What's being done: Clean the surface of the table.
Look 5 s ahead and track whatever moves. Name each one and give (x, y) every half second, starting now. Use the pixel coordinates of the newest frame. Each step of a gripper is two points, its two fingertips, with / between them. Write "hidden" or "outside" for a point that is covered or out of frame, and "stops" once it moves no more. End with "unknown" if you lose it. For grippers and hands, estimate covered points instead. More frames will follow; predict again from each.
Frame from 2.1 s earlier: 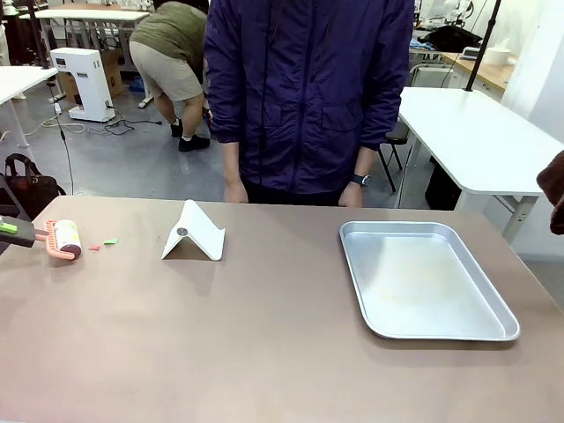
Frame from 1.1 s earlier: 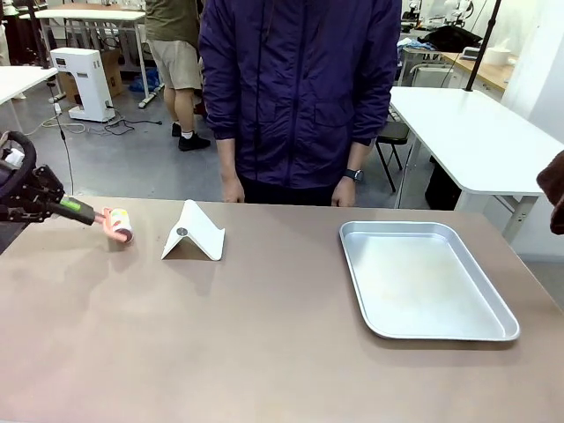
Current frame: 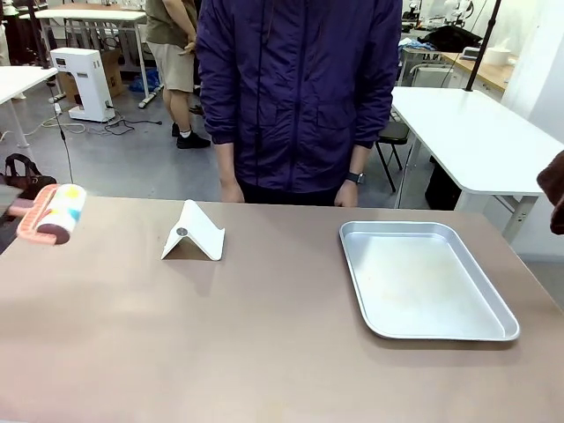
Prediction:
pink lint roller with black handle: (32, 210) (27, 219) (22, 227) (21, 229) (22, 229) (54, 210) (94, 187) (150, 179) (185, 175) (188, 179) (191, 182)
brown cloth: (559, 189) (559, 189) (559, 189) (559, 189) (559, 189) (485, 191) (393, 192) (351, 221) (326, 241) (325, 245) (323, 249)
red paper scrap: (48, 211) (42, 220) (36, 229) (34, 231) (35, 231) (71, 216) (116, 198) hidden hidden hidden hidden
robot's left gripper: outside outside outside outside outside outside (59, 171)/(54, 179) (127, 153)/(119, 160) (177, 166)/(169, 170) stops
robot's right gripper: outside outside outside outside outside (533, 154)/(537, 150) (401, 171)/(403, 167) (341, 197)/(342, 194) (326, 227)/(327, 224) (327, 229)/(328, 226) (322, 230)/(322, 227)

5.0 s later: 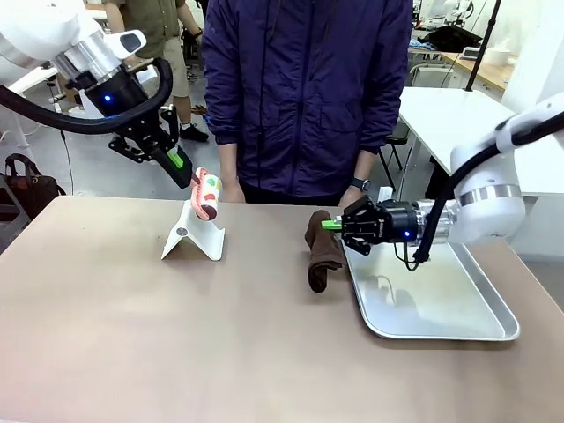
pink lint roller with black handle: (191, 182) (201, 195) (210, 207) (204, 219) stops
brown cloth: (323, 249) (316, 260) (309, 270) (309, 270) (309, 270) (309, 270) (309, 270) (310, 271) (312, 273) stops
green paper scrap: (209, 197) (217, 209) (226, 222) (220, 234) (220, 233) (223, 224) stops
robot's left gripper: (181, 167)/(172, 171) (197, 176)/(189, 180) (202, 194)/(193, 197) (199, 205)/(191, 208) (200, 205)/(191, 208) (201, 207)/(193, 210) (202, 208)/(194, 211) (212, 200)/(177, 213) (209, 200)/(176, 212) (206, 191)/(168, 205) (181, 174)/(141, 191)
robot's right gripper: (322, 230)/(322, 227) (303, 235)/(302, 232) (311, 254)/(309, 252) (313, 255)/(311, 253) (313, 255)/(311, 253) (313, 256)/(311, 253) (313, 256)/(311, 253) (322, 263)/(306, 244) (328, 265)/(307, 239) (328, 265)/(306, 236) (329, 262)/(302, 236)

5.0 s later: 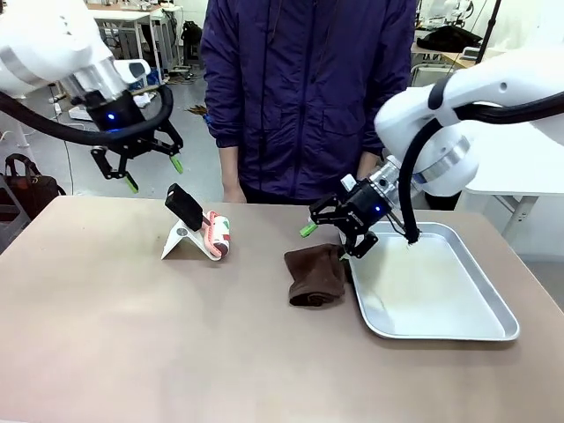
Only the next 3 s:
robot's left gripper: (181, 174)/(141, 191) (141, 153)/(105, 182) (103, 148)/(90, 193) (108, 156)/(108, 201) (56, 153)/(63, 196) (48, 160)/(56, 202) (48, 159)/(56, 201)
robot's right gripper: (329, 262)/(302, 236) (336, 240)/(303, 217) (360, 248)/(337, 211) (454, 216)/(459, 169) (522, 248)/(547, 199) stops

